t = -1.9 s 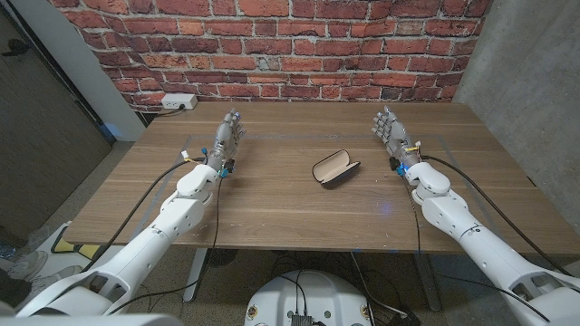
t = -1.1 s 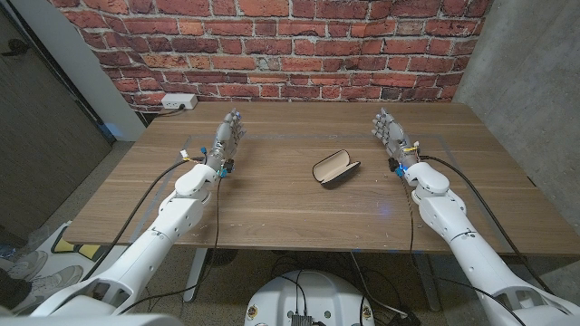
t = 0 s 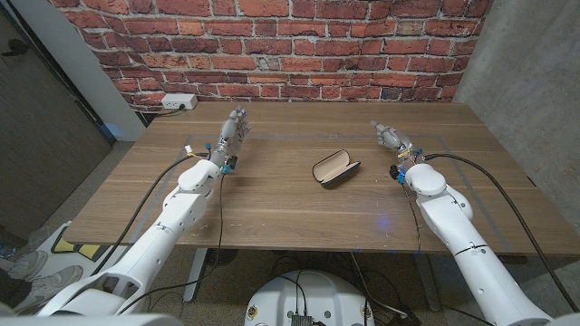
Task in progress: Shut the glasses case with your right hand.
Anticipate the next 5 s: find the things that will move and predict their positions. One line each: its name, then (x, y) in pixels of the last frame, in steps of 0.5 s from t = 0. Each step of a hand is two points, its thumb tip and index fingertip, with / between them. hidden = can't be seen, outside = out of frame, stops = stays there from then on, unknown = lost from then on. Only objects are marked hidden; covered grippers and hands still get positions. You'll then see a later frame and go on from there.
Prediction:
right robot hand: (383, 134)/(372, 122) (381, 138)/(367, 128) (378, 141)/(364, 132) (375, 146)/(366, 140) (371, 149)/(364, 145) (362, 151)/(359, 150) (354, 153)/(354, 155) (347, 158)/(352, 161) (343, 162)/(351, 165) (342, 165)/(351, 168) (343, 167)/(351, 168)

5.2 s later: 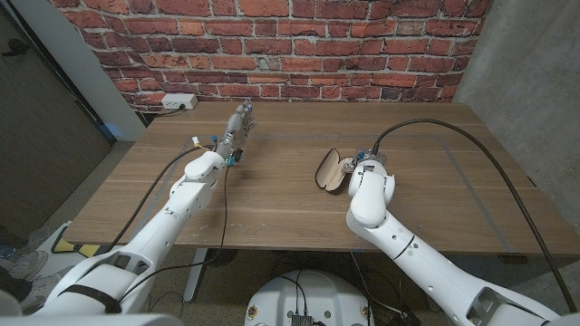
black glasses case: (333, 171) (335, 172) (336, 167) (337, 161) (337, 154) (337, 147) (335, 141) (331, 134) (328, 128) (323, 123) (318, 120)
left robot hand: (244, 114)/(247, 100) (244, 113)/(248, 99) (246, 112)/(250, 98) (248, 112)/(252, 97) (253, 109)/(261, 95) (263, 109)/(272, 96) (273, 110)/(282, 97) (285, 112)/(293, 99) (297, 115)/(303, 100) (306, 118)/(310, 101) (309, 118)/(314, 104)
right robot hand: (343, 168)/(351, 168) (343, 166)/(351, 165) (343, 162)/(351, 158) (344, 157)/(352, 150) (345, 150)/(352, 143) (345, 143)/(351, 138) (344, 137)/(349, 133) (341, 132)/(345, 128) (338, 126)/(341, 123) (333, 121)/(336, 119) (328, 120)/(332, 117)

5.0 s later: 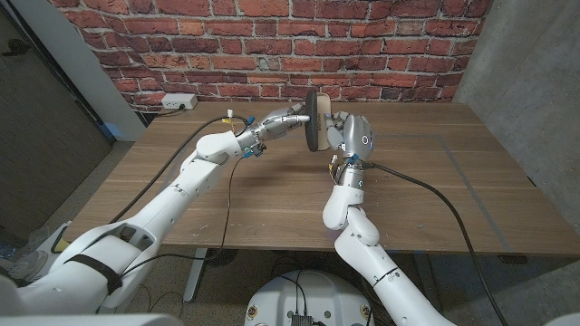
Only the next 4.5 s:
black glasses case: (318, 120) (315, 120) (313, 120) (311, 120) (310, 119) (309, 119) (308, 123) (306, 125) (301, 124) (296, 123)
left robot hand: (309, 118)/(314, 104) (313, 118)/(318, 108) (313, 116)/(318, 110) (312, 114)/(319, 111) (312, 112)/(319, 111) (311, 113)/(319, 112) (314, 115)/(320, 114) (315, 117)/(320, 116) (312, 116)/(315, 115) (307, 115)/(310, 114)
right robot hand: (328, 120)/(332, 117) (324, 119)/(327, 117) (323, 118)/(325, 115) (322, 117)/(324, 114) (321, 114)/(325, 111) (322, 108)/(331, 102) (335, 107)/(340, 102) (345, 106)/(349, 101) (350, 104)/(353, 100) (351, 103)/(354, 100)

